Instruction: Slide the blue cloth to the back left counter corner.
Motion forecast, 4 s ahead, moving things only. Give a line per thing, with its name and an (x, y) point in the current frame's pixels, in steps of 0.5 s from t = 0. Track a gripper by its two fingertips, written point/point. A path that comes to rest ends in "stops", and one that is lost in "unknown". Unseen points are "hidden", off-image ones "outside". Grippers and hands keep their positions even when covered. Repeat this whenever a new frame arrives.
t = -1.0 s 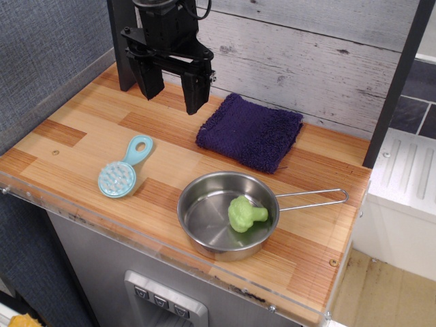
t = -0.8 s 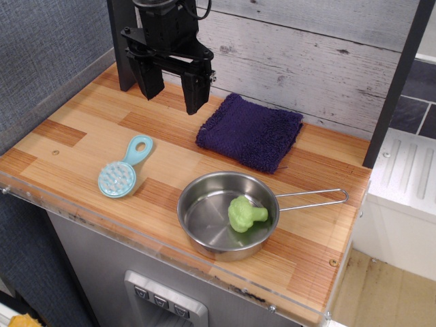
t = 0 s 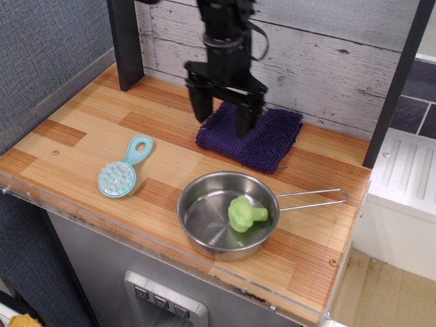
dark blue folded cloth: (250, 133) (250, 133) (250, 133) (243, 131) (211, 121) (180, 111) (162, 107) (155, 105) (149, 104)
black robot gripper: (204, 119)/(243, 135) (224, 117)/(263, 133) (229, 125)/(266, 142) (222, 124)/(260, 139) (190, 114)/(226, 127) (162, 103)/(194, 116) (146, 97)/(175, 112) (132, 65)/(163, 79) (119, 33)/(152, 46)

